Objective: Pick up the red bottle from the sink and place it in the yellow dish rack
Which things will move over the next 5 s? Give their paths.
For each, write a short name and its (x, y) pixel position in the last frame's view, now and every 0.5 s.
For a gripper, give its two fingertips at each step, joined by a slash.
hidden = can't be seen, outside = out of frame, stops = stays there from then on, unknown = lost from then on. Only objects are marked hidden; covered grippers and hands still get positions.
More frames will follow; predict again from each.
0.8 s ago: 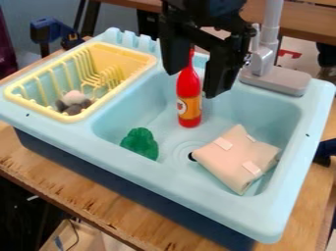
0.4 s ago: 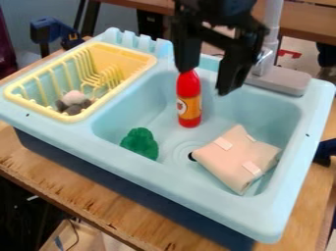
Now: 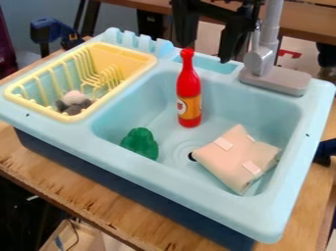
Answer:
red bottle: (188, 91) (188, 91) (188, 91) (187, 81) (170, 60) (137, 33) (112, 21) (75, 36) (66, 57) (68, 67) (71, 69)
black robot gripper: (184, 47)/(224, 62) (172, 46)/(209, 60) (165, 57)/(200, 68) (169, 58)/(195, 64) (155, 34)/(174, 36) (122, 5)/(141, 6) outside (59, 14)/(75, 18) (50, 36)/(67, 40) (53, 35)/(76, 42) (60, 19)/(93, 31)

